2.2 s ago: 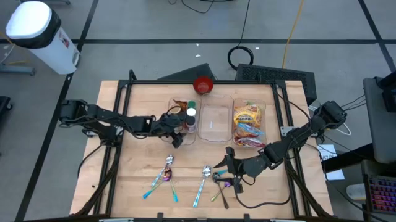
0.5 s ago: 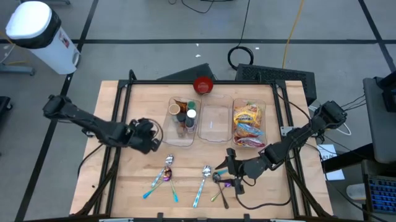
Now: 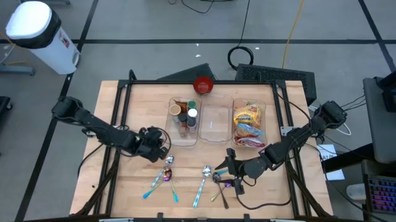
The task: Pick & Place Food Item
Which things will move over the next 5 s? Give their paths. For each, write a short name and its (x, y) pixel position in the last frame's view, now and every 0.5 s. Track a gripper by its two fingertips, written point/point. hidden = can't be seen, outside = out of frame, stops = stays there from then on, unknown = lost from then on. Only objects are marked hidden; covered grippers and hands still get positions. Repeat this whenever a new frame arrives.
teal plastic spoon: (231, 169) (231, 169) (231, 169) (231, 165) (232, 160) (230, 161) (227, 168) (223, 175) (223, 175) (224, 170) (225, 163)
robot's left gripper: (164, 140)/(165, 140) (172, 143)/(172, 143) (167, 140)/(167, 141) (165, 148)/(166, 149) stops
robot's right gripper: (217, 181)/(216, 170) (217, 181)/(216, 170) (232, 191)/(228, 179) (242, 177)/(243, 168) (243, 168)/(247, 161) (243, 167)/(246, 162) (241, 167)/(241, 167) (236, 170)/(236, 170) (238, 187)/(238, 182) (238, 175)/(240, 170) (237, 175)/(239, 170)

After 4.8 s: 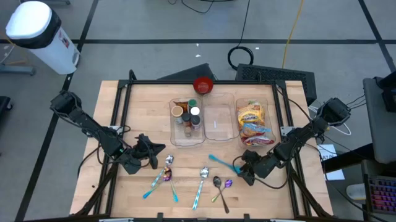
teal plastic spoon: (225, 163) (224, 162) (224, 162) (224, 162) (222, 155) (220, 148) (218, 141) (217, 132) (216, 123) (218, 122) (220, 123)
robot's left gripper: (166, 146)/(166, 147) (166, 146)/(166, 147) (166, 146)/(166, 147) (166, 146)/(166, 147) (166, 146)/(166, 147) (165, 146)/(166, 147) (166, 145)/(166, 146) (166, 143)/(167, 144) (166, 143)/(167, 144) (166, 143)/(167, 144) (174, 164)/(173, 169)
robot's right gripper: (237, 175)/(239, 170) (234, 179)/(235, 173) (230, 178)/(230, 170) (226, 167)/(228, 160) (227, 164)/(227, 162) (227, 166)/(227, 166) (219, 145)/(219, 144) (216, 121)/(217, 120) (217, 122)/(219, 119) (213, 130)/(216, 125) (237, 173)/(233, 166)

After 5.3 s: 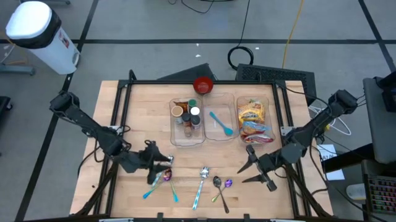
small silver spoon with blue patterned handle: (163, 170) (163, 170) (161, 169) (159, 166) (165, 167) (159, 166) (153, 164) (153, 164) (153, 163) (154, 160) (176, 150)
robot's left gripper: (172, 162)/(172, 169) (166, 151)/(170, 156) (168, 154)/(171, 159) (167, 152)/(170, 157) (158, 149)/(161, 154) (148, 143)/(153, 148) (150, 145)/(155, 149) (152, 156)/(157, 159) (151, 158)/(154, 159) (154, 155)/(154, 155) (173, 155)/(173, 155)

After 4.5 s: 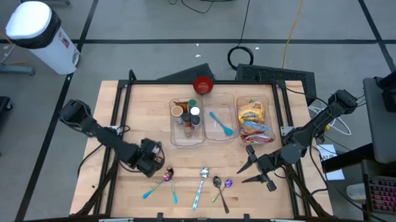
small silver spoon with blue patterned handle: (154, 160) (176, 150) (198, 139) (202, 125) (212, 124) (213, 126) (214, 128) (217, 123) (217, 125) stops
robot's left gripper: (154, 155)/(154, 155) (173, 155)/(173, 155) (196, 141)/(196, 141) (197, 126)/(197, 127) (208, 124)/(209, 124) (209, 123)/(210, 124) (211, 127)/(212, 128) (208, 131)/(212, 140) (189, 138)/(193, 150) (177, 133)/(181, 144) (177, 132)/(181, 143)
robot's right gripper: (242, 182)/(238, 174) (239, 181)/(235, 173) (224, 171)/(222, 163) (219, 149)/(222, 136) (212, 131)/(216, 120) (215, 126)/(218, 118) (216, 124)/(216, 124) (224, 119)/(224, 119) (221, 118)/(221, 118) (216, 122)/(216, 122) (215, 116)/(217, 108)

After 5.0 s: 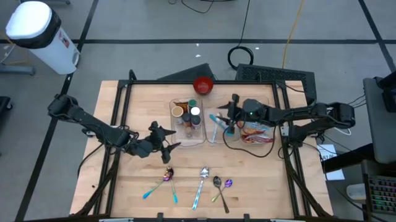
purple spoon with teal handle: (157, 186) (157, 186) (157, 186) (157, 186) (157, 186) (157, 185) (156, 180) (155, 173) (157, 167) stops
robot's left gripper: (177, 132)/(181, 143) (177, 132)/(182, 143) (177, 133)/(182, 144) (167, 155)/(171, 164) (159, 177)/(163, 185) (160, 176)/(163, 186) (160, 169)/(162, 176) (161, 166)/(161, 168) (162, 162)/(162, 163) (165, 160)/(166, 164) (170, 161)/(171, 168)
robot's right gripper: (215, 116)/(217, 108) (228, 140)/(226, 128) (245, 180)/(237, 169) (241, 177)/(234, 166) stops

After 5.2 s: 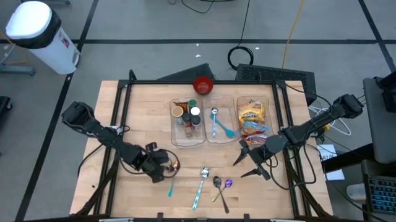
purple spoon with teal handle: (158, 166) (158, 167) (158, 167) (158, 166) (162, 163) (174, 154) (190, 141) (209, 139) (210, 139) (215, 145) (216, 147)
robot's left gripper: (164, 160)/(165, 167) (161, 161)/(162, 168) (159, 162)/(160, 169) (161, 165)/(161, 167) (165, 166)/(165, 166) (179, 153)/(179, 154) (195, 136)/(195, 136) (211, 136)/(211, 136) (210, 137)/(210, 137) (216, 146)/(216, 146) (216, 146)/(216, 146)
robot's right gripper: (241, 177)/(234, 166) (241, 177)/(234, 166) (241, 177)/(234, 166) (241, 177)/(234, 166) (241, 176)/(234, 166) (240, 176)/(233, 165) (224, 161)/(222, 147) (215, 151)/(215, 138) (225, 155)/(224, 143) (226, 149)/(226, 136) (226, 155)/(224, 148)

